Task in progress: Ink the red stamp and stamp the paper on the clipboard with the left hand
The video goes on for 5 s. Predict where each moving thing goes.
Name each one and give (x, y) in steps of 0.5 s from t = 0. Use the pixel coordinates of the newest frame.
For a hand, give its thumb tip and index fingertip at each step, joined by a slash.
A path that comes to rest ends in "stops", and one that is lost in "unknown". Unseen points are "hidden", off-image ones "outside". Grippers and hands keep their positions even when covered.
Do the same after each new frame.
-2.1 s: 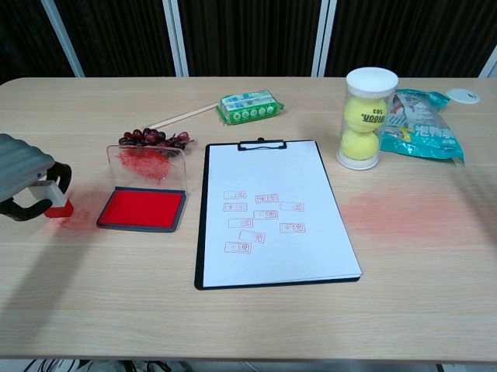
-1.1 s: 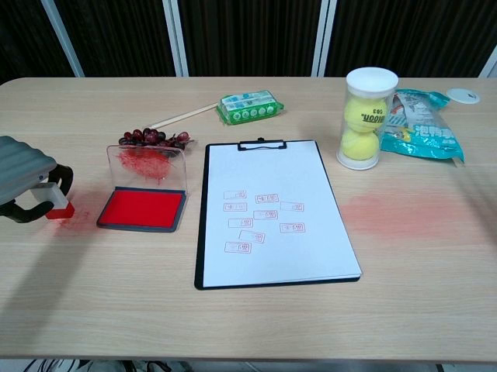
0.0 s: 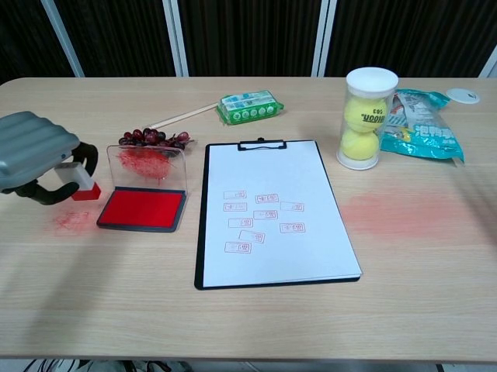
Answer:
red and white stamp: (78, 181) (143, 170) (144, 187) (135, 192) (132, 196) (132, 197) (132, 197) (131, 187) (128, 195) (127, 201) (133, 197)
left robot hand: (75, 187)/(89, 171) (139, 175)/(153, 160) (140, 191)/(154, 177) (130, 197)/(144, 184) (130, 202)/(144, 188) (130, 202)/(144, 189) (130, 202)/(144, 188) (130, 191)/(143, 178) (127, 199)/(140, 186) (127, 206)/(140, 193) (132, 202)/(145, 189)

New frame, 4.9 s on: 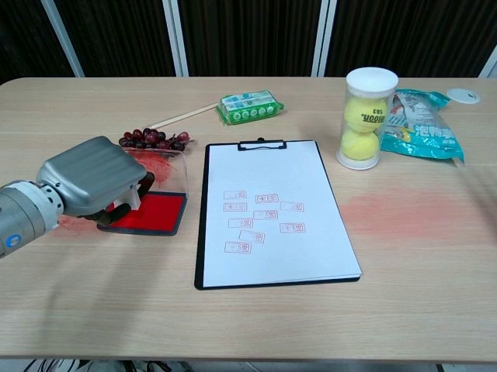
red and white stamp: (128, 202) (151, 177) (196, 184) (228, 221) (230, 245) (222, 246) (221, 250) (219, 252) (218, 254) stops
left robot hand: (127, 207)/(141, 194) (150, 183)/(163, 169) (194, 190)/(208, 176) (227, 228)/(241, 213) (228, 252)/(243, 237) (220, 254)/(235, 238) (219, 259)/(235, 243) (217, 262)/(233, 245) (215, 264)/(232, 247) stops

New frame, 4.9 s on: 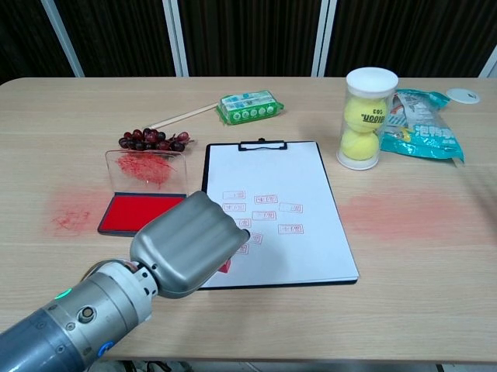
red and white stamp: (215, 255) (215, 253) (220, 240) (198, 211) (111, 170) (58, 165) (61, 185) (69, 199) (64, 203) (62, 206) (61, 206)
left robot hand: (213, 267)/(229, 250) (212, 263)/(229, 246) (217, 250)/(234, 233) (196, 221)/(213, 203) (108, 179)/(123, 162) (57, 174)/(69, 158) (59, 193)/(70, 178) (67, 206)/(79, 192) (63, 210)/(74, 196) (62, 214)/(73, 200) (61, 215)/(73, 201)

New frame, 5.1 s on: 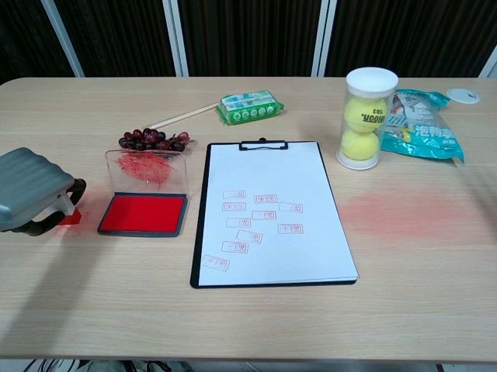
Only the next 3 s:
left robot hand: (61, 215)/(73, 202) (60, 216)/(72, 201) (59, 216)/(72, 200) (56, 216)/(76, 197) (51, 215)/(75, 192) (41, 214)/(75, 176) (30, 212)/(75, 157)

